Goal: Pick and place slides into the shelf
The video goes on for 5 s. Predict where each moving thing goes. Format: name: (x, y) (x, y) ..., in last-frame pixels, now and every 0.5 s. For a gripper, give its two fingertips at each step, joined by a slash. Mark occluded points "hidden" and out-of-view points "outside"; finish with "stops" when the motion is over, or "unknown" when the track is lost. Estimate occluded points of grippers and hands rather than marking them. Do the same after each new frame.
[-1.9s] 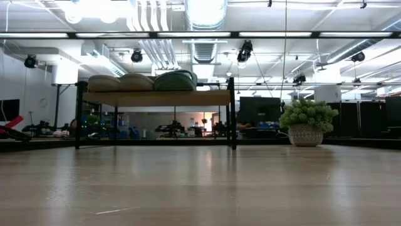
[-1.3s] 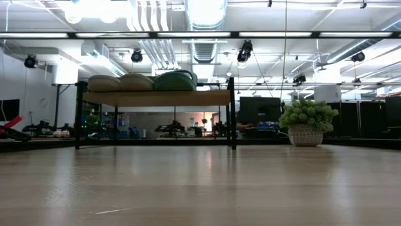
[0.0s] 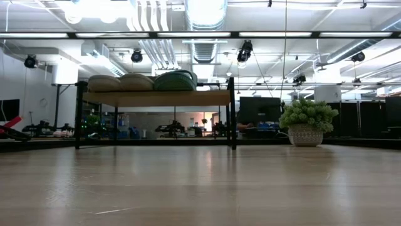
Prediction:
green slide sandal: hidden hidden hidden (212, 2) (222, 8) (221, 26) (219, 40) (219, 53) (216, 63) (207, 62) (211, 68)
robot's right gripper: outside outside outside outside outside (217, 11)/(218, 13) (219, 36)/(220, 38) (221, 47)/(222, 50) (208, 61)/(210, 63) (203, 57)/(205, 59) (208, 63)/(210, 65)

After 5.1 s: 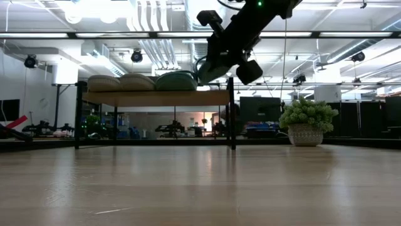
green slide sandal: (212, 70) (212, 71) (209, 71) (204, 70) (205, 73) (206, 74) stops
green slide sandal: (176, 82) (176, 82) (170, 81) stops
beige slide sandal: (137, 82) (137, 82) (132, 82) (128, 82) stops
beige slide sandal: (105, 83) (105, 83) (100, 83) (96, 83) stops
wooden shelf with black frame: (155, 105) (155, 105) (152, 105) (148, 105) stops
robot's right gripper: (207, 66)/(209, 68) (205, 72)/(206, 74) (200, 71)/(201, 73) (194, 59)/(195, 61) (192, 63)/(194, 69) (195, 74)/(197, 79) (194, 75)/(195, 78) (192, 73)/(195, 79) (187, 71)/(194, 84) (181, 65)/(193, 86) (168, 36)/(181, 61)

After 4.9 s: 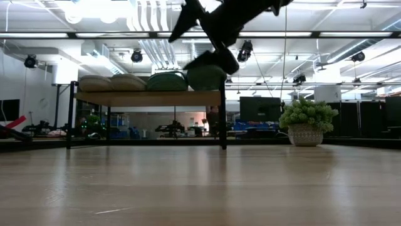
robot's left gripper: outside outside outside outside outside outside outside outside outside outside (84, 0)/outside
robot's right gripper: (171, 44)/(184, 69) (164, 20)/(179, 47) outside/(197, 16) outside outside outside outside outside outside outside outside

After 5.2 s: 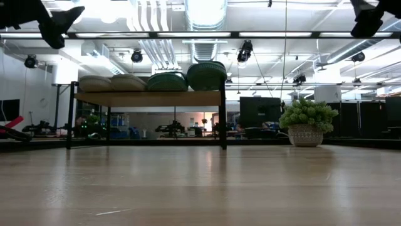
robot's left gripper: (88, 9)/outside (92, 21)/outside (99, 40)/(92, 16) (100, 54)/(95, 37) (97, 58)/(97, 58) (92, 55)/(92, 55) (91, 59)/(91, 59) (93, 65)/(93, 65) stops
robot's right gripper: outside outside outside/(317, 15) (313, 13)/(310, 23) (307, 40)/(307, 40) (318, 62)/(318, 62) (328, 68)/(328, 68) stops

